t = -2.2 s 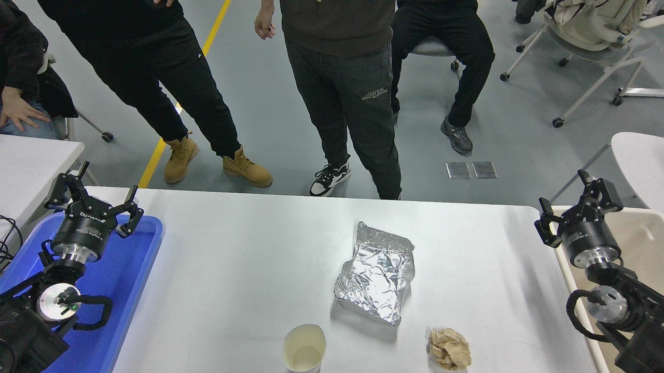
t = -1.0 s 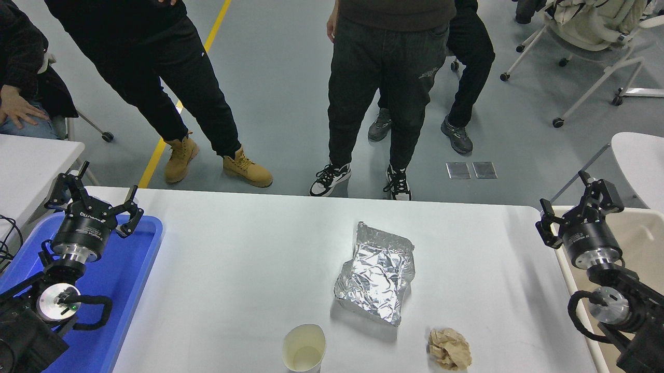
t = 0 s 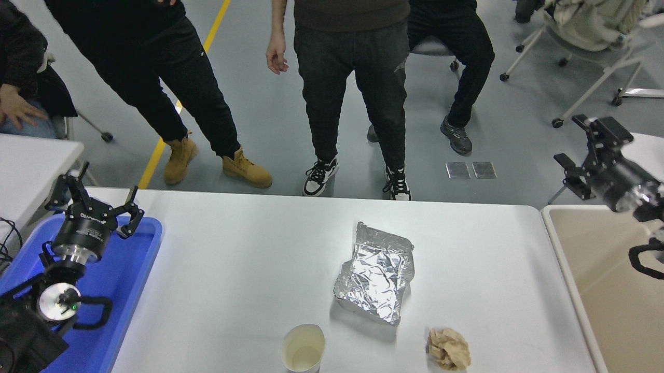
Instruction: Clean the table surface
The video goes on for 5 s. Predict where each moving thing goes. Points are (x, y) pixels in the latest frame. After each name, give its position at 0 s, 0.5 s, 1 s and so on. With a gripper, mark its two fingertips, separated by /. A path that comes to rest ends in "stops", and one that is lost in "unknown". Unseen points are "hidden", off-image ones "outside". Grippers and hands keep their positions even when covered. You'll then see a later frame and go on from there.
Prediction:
robot's right gripper: (583, 117)/(563, 153) (476, 120)/(495, 141) (374, 178)/(404, 172) (323, 258)/(350, 234) (316, 288)/(343, 266) (313, 317)/(340, 293) (295, 346)/(322, 321) (263, 334)/(291, 312) (281, 343)/(306, 318) (297, 348)/(318, 324) (305, 359)/(314, 344)

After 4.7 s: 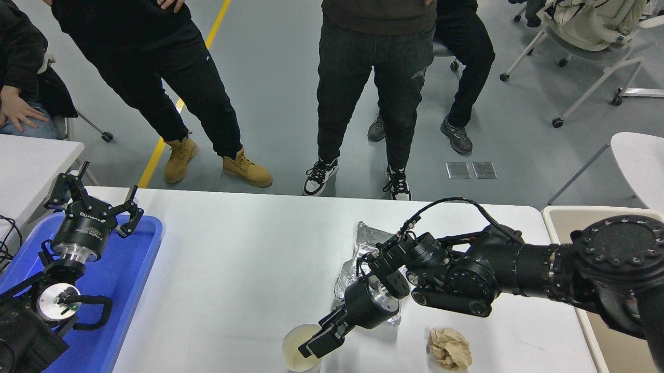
white paper cup: (304, 351) (306, 353) (313, 353) (288, 340) (261, 292) (265, 235) (299, 182) (395, 130) (511, 126) (583, 167) (636, 206)
robot's right gripper: (299, 357)/(316, 334) (310, 355)/(314, 348) (317, 348)/(317, 348) (299, 334)/(299, 334) (267, 279)/(267, 279) (278, 221)/(278, 221) (314, 178)/(314, 178) (409, 133)/(409, 133) (525, 128)/(525, 128) (607, 169)/(607, 169) outside

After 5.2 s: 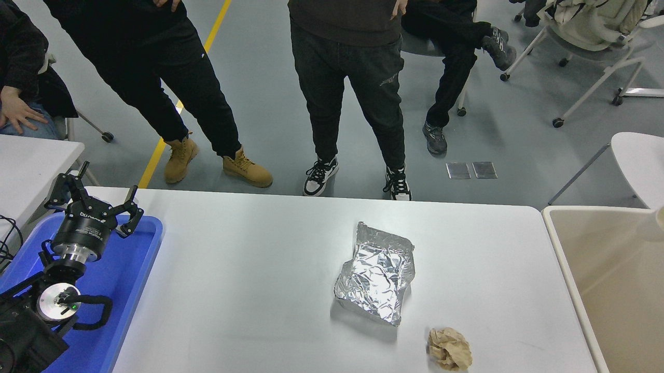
white paper cup: (654, 224) hidden (648, 289) (642, 295) (641, 295) hidden hidden hidden hidden hidden hidden
robot's right gripper: outside outside outside outside (654, 293)/outside (643, 281)/outside (654, 217)/outside outside outside/(656, 90) outside/(613, 40) (605, 62)/(564, 98)

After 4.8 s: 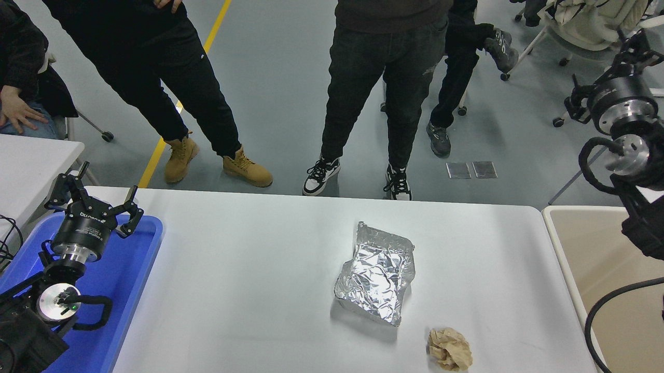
robot's right gripper: (622, 33)/(579, 74) (593, 92)/(554, 125) (581, 114)/(544, 145) (570, 118)/(544, 152) (535, 114)/(529, 150) (478, 143)/(499, 168) (453, 204)/(484, 212) (436, 240)/(467, 243) (439, 259)/(469, 268) (410, 262)/(439, 270) (398, 271)/(427, 277)

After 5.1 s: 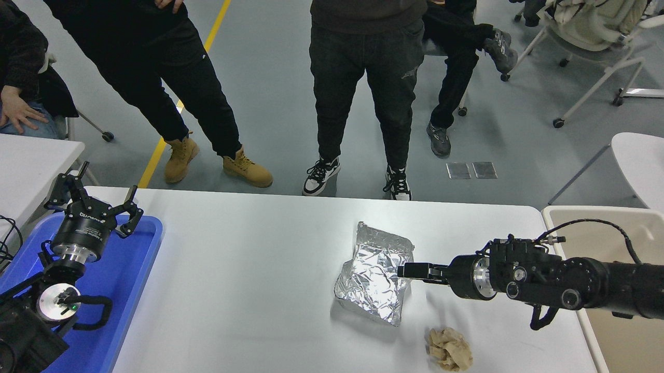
aluminum foil tray: (376, 275) (376, 275) (376, 275) (378, 277) (390, 287) (397, 286) (405, 274) (415, 256) (450, 207) (488, 155) (528, 138)
crumpled brown paper ball: (449, 348) (449, 348) (449, 348) (449, 348) (453, 348) (476, 346) stops
robot's right gripper: (396, 272)/(425, 278) (396, 279)/(424, 283) (392, 281)/(421, 285) (391, 283)/(407, 284) (406, 287)/(406, 287) (412, 278)/(412, 278) (417, 269)/(417, 269) (430, 246)/(430, 246) (462, 202)/(462, 202) (501, 149)/(501, 149) (536, 134)/(536, 134)

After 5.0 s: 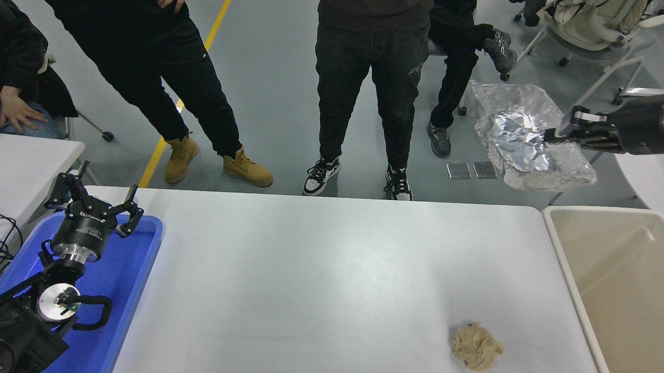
aluminum foil tray: (529, 138) (594, 149) (659, 180) (662, 227) (653, 264) (642, 285) (630, 290) (621, 299) (587, 324) hidden hidden
robot's right gripper: (538, 134)/(538, 134) (618, 154)/(618, 154) outside outside outside outside (661, 305)/(661, 305) (655, 300)/outside (654, 284)/outside (657, 247)/outside (660, 185)/outside

